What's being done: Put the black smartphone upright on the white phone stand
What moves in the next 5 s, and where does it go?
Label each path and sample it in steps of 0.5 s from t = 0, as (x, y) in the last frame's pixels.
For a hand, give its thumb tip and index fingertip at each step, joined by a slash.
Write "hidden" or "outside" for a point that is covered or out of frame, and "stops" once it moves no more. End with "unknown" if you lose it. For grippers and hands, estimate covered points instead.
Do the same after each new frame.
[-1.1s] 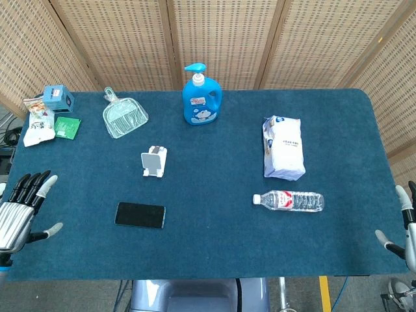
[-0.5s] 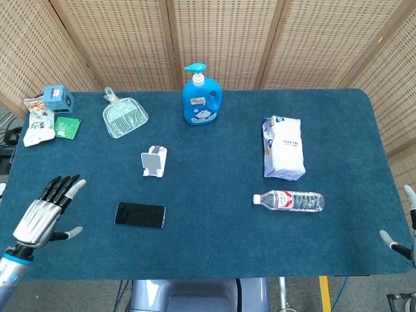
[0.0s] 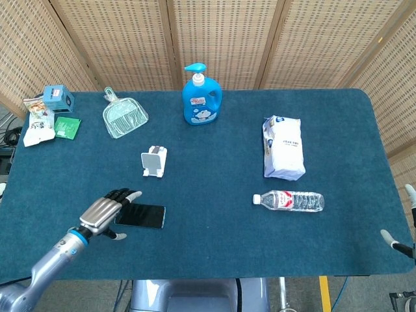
black smartphone: (140, 215) (140, 215) (140, 215) (140, 215) (140, 214) (138, 209) (139, 187) (135, 155) (144, 148) (149, 154) (147, 153)
left hand: (125, 235)/(141, 193) (140, 231)/(153, 195) (139, 229)/(150, 196) (137, 228)/(147, 197) (138, 228)/(144, 201) (138, 223)/(142, 196) (134, 200)/(144, 174) (130, 165)/(144, 150) (139, 154)/(159, 155) (144, 158)/(166, 164) (141, 157)/(163, 162)
right hand: (382, 231)/(407, 185) (382, 230)/(408, 184) (383, 229)/(409, 184) (384, 229)/(410, 184) (384, 229)/(410, 184) (384, 229)/(411, 184) (383, 229)/(408, 183) (385, 226)/(411, 181) (389, 225)/(414, 181) (392, 224)/(415, 180) (392, 224)/(415, 180)

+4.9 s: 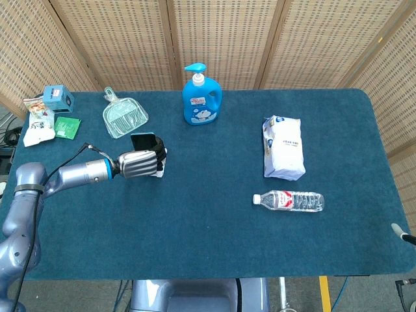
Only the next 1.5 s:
left hand: (141, 157)/(163, 162) (142, 159)/(163, 165) (143, 159)/(171, 163) (144, 156)/(177, 162)

